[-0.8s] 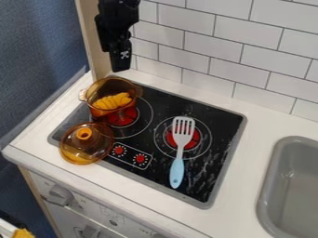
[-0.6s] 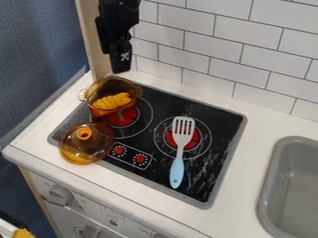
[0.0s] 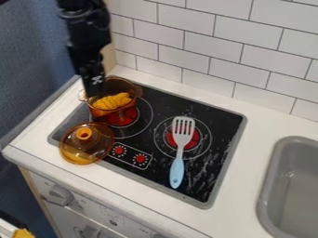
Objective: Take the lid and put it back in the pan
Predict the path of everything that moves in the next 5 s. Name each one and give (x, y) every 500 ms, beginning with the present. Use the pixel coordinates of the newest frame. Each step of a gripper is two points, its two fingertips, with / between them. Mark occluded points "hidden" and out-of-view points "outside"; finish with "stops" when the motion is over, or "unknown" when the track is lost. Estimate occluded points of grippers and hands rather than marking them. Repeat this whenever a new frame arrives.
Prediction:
amber transparent lid: (86, 143) (86, 143) (86, 143) (86, 143) (88, 142) (89, 134) (89, 122) (89, 111) (93, 101) (103, 94) (110, 89)
black robot gripper: (95, 95)/(88, 83) (81, 122)/(76, 109) (80, 140)/(75, 125) (83, 147)/(77, 133) (88, 146)/(83, 135) (91, 137)/(86, 128) (90, 124)/(85, 116) (89, 111)/(84, 103) (93, 100)/(88, 93) (103, 93)/(98, 86) (111, 89)/(106, 81)

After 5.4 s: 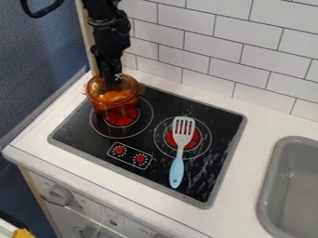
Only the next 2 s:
black robot gripper: (115, 87)/(110, 80) (117, 90)/(109, 78) (117, 93)/(107, 78) (114, 81)/(105, 67) (112, 70)/(103, 56)

